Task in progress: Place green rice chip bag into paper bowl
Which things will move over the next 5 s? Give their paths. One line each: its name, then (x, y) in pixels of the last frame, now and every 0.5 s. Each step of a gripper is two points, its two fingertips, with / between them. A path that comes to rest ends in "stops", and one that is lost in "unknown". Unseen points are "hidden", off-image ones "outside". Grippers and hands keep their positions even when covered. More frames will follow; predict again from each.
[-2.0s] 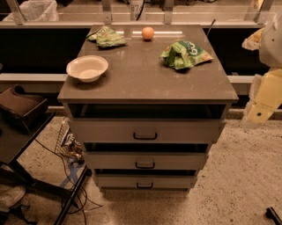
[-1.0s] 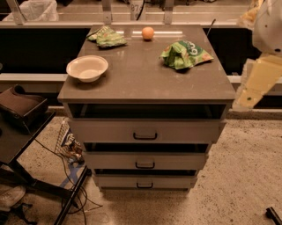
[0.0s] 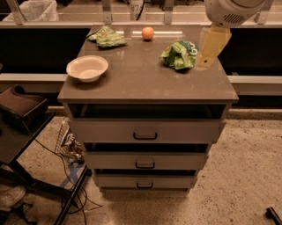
green rice chip bag: (185, 55) (185, 55) (185, 55) (185, 55) (185, 55) (185, 55) (185, 55) (184, 52) (183, 50) stops
robot gripper: (200, 69)/(204, 0) (199, 62)/(189, 0) (197, 56)/(178, 0) (194, 56)/(171, 0) (191, 59)/(164, 1) (189, 61)/(159, 14) (186, 66)/(154, 29) (178, 70)/(154, 45) (171, 67)/(157, 53) (181, 72)/(150, 44) (185, 74)/(148, 42)

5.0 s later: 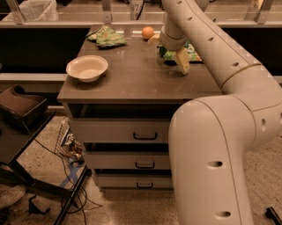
robot gripper: (185, 74)/(148, 42) (186, 64)/(152, 35) (197, 46)/(165, 21) (195, 47)/(163, 22) (194, 51)/(161, 25) (192, 56)/(159, 31) (189, 62)/(156, 38) (184, 58)/(165, 44) (180, 54)/(171, 48) stops

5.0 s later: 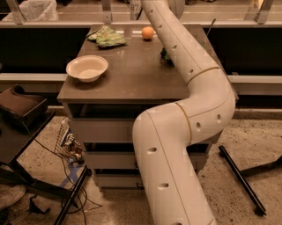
green rice chip bag: (183, 49) (184, 38) (185, 18) (185, 14) (184, 12) (182, 7) (181, 1) (184, 0) (181, 0) hidden hidden
robot gripper: (179, 54)/(172, 48) (181, 42)/(173, 37) (183, 23)/(176, 18) (184, 19)/(176, 13) (183, 16)/(176, 11) (182, 13)/(175, 7) (181, 4)/(175, 0) outside outside outside outside

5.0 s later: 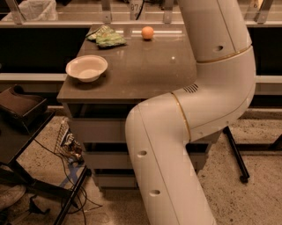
green rice chip bag: hidden hidden (119, 0) (84, 13) (71, 14) (68, 31) (66, 47) (65, 52) (69, 54) (83, 63) (87, 65)
robot gripper: outside outside (121, 4)/(117, 0) (83, 15)/(83, 10) (69, 16)/(70, 10) (66, 33)/(67, 27) (63, 49)/(65, 43) (63, 54)/(65, 48) (67, 56)/(69, 50) (81, 65)/(83, 59) (85, 67)/(87, 61)

